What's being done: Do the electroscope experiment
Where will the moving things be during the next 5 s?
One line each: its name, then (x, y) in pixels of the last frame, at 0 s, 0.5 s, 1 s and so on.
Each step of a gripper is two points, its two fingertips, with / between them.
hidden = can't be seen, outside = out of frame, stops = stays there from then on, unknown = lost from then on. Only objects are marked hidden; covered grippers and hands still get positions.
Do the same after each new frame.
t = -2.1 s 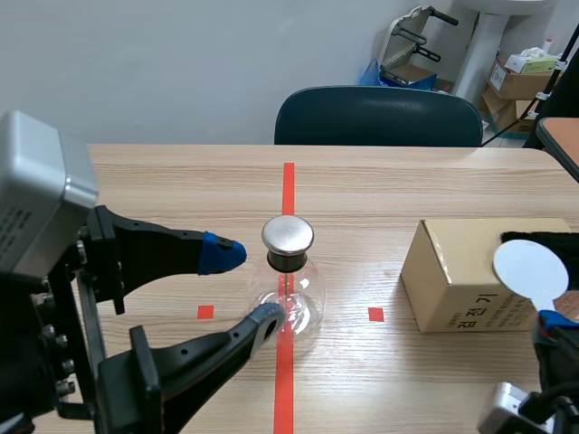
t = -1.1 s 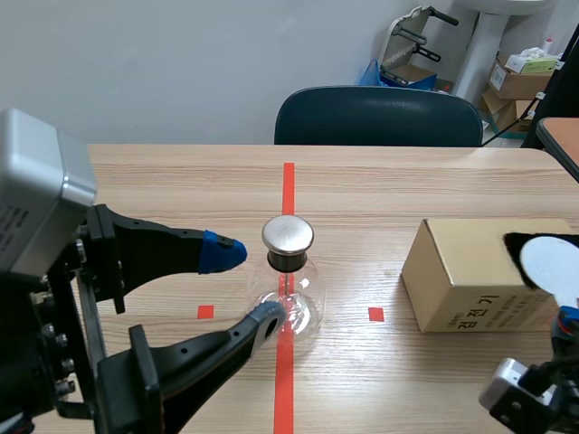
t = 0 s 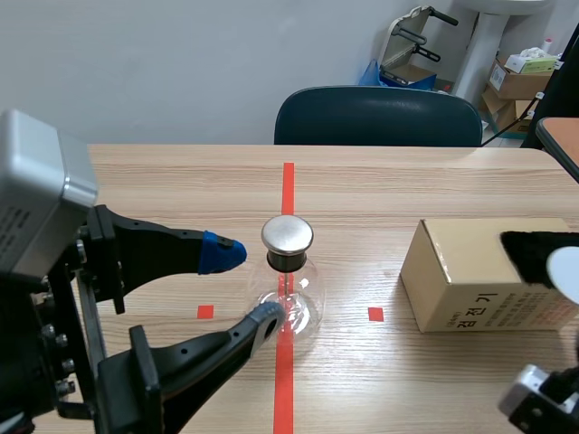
white plastic paddle: (577, 278) (546, 272) (551, 270) (558, 271) (563, 254) (554, 187) (477, 180) (439, 185) (410, 205) (389, 219) (384, 222)
robot's left gripper: (249, 265)/(280, 312) (249, 265)/(280, 313) (247, 262)/(278, 309) (247, 262)/(278, 309) (247, 262)/(278, 309) (262, 277)/(270, 288) (242, 291)/(242, 291) (218, 282)/(218, 282) (214, 307)/(214, 307) (214, 314)/(214, 314) (233, 324)/(233, 324)
robot's right gripper: outside (564, 315)/(565, 314) (565, 313)/(566, 312) (571, 313)/(571, 312) (572, 313)/(572, 312) (571, 222)/(573, 221) (484, 217)/(485, 216) (443, 224)/(444, 223) (402, 246)/(403, 244) (386, 259)/(387, 258) (386, 259)/(387, 258)

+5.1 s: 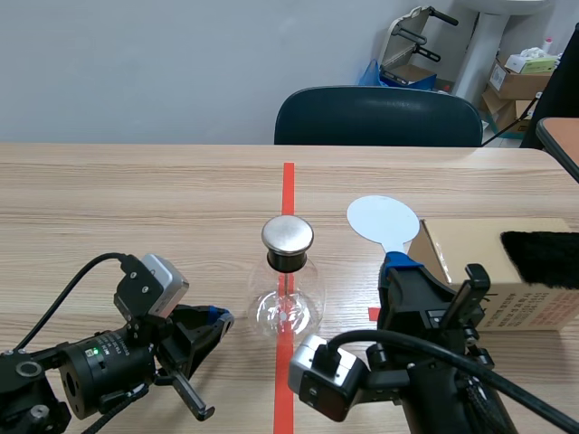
white plastic paddle: (384, 222) (384, 222) (384, 222) (385, 222) (385, 221) (385, 221) (385, 221) (384, 221) (357, 223) (332, 227) (321, 229)
robot's left gripper: (233, 324)/(233, 324) (233, 324)/(233, 324) (232, 326)/(232, 326) (232, 326)/(232, 326) (230, 333)/(230, 333) (237, 332)/(237, 332) (237, 340)/(237, 340) stops
robot's right gripper: (386, 259)/(387, 258) (386, 259)/(387, 258) (386, 259)/(387, 258) (388, 259)/(389, 257) (388, 259)/(389, 257) (387, 258)/(388, 257) (387, 258)/(388, 257) (387, 258)/(388, 257) (369, 259)/(369, 258) (319, 273)/(319, 272) (308, 277)/(309, 276)

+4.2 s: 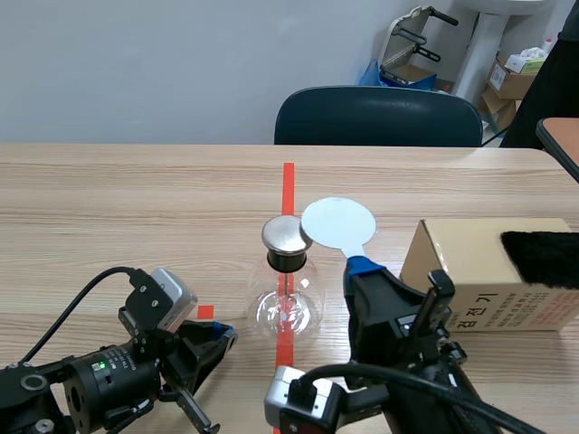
white plastic paddle: (339, 225) (328, 228) (316, 230) (324, 229) (409, 222) (450, 224) (414, 220) (322, 229) (292, 237) (292, 237) (310, 234)
robot's right gripper: (347, 264)/(348, 263) (309, 277)/(309, 276) (308, 277)/(309, 276) (331, 268)/(332, 267) (410, 257)/(411, 256) (450, 260)/(451, 259) (416, 257)/(416, 256) (336, 267)/(336, 266) (306, 278)/(307, 277) (307, 278)/(307, 277) (315, 274)/(315, 273)

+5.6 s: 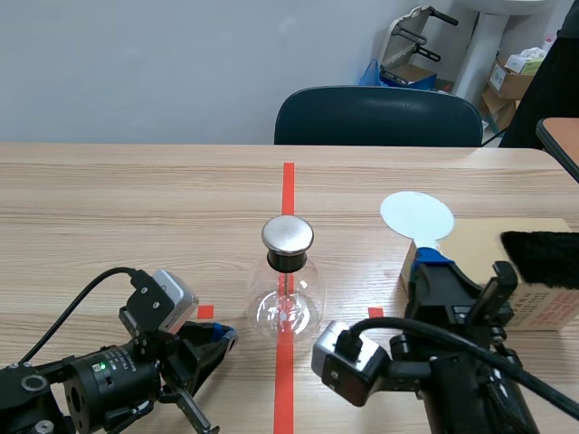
white plastic paddle: (418, 218) (428, 219) (438, 220) (442, 221) (442, 221) (382, 227) (323, 233) (300, 235) stops
robot's right gripper: (418, 254)/(418, 253) (440, 256)/(441, 255) (440, 256)/(441, 255) (440, 256)/(441, 255) (440, 256)/(441, 255) (388, 256)/(389, 255) (329, 269)/(329, 268) (316, 274)/(316, 273) stops

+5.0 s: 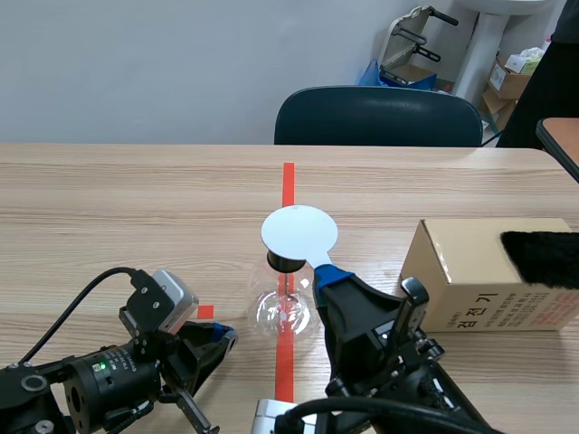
white plastic paddle: (300, 234) (300, 234) (300, 234) (300, 234) (304, 233) (402, 224) (414, 222) (371, 225) (327, 228) (298, 235) (305, 233)
robot's right gripper: (316, 274)/(316, 273) (316, 274)/(316, 273) (316, 274)/(316, 273) (316, 274)/(316, 273) (320, 272)/(320, 271) (403, 255)/(403, 254) (460, 258)/(461, 257) (429, 255)/(429, 254) (345, 264)/(345, 263) (309, 277)/(309, 276) (309, 277)/(309, 276)

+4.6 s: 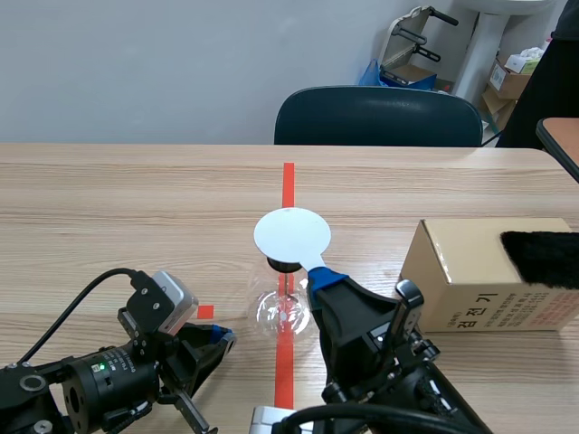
white plastic paddle: (293, 237) (308, 232) (336, 228) (383, 222) (409, 219) (349, 224) (301, 233) (288, 233) (290, 232) (303, 230) (347, 223)
robot's right gripper: (309, 277)/(309, 276) (310, 277)/(310, 276) (356, 261)/(356, 260) (417, 254)/(417, 253) (419, 254)/(420, 253) (361, 260)/(361, 259) (313, 275)/(313, 274) (303, 274)/(303, 273) (303, 274)/(303, 273) (325, 265)/(325, 264) (399, 249)/(400, 248)

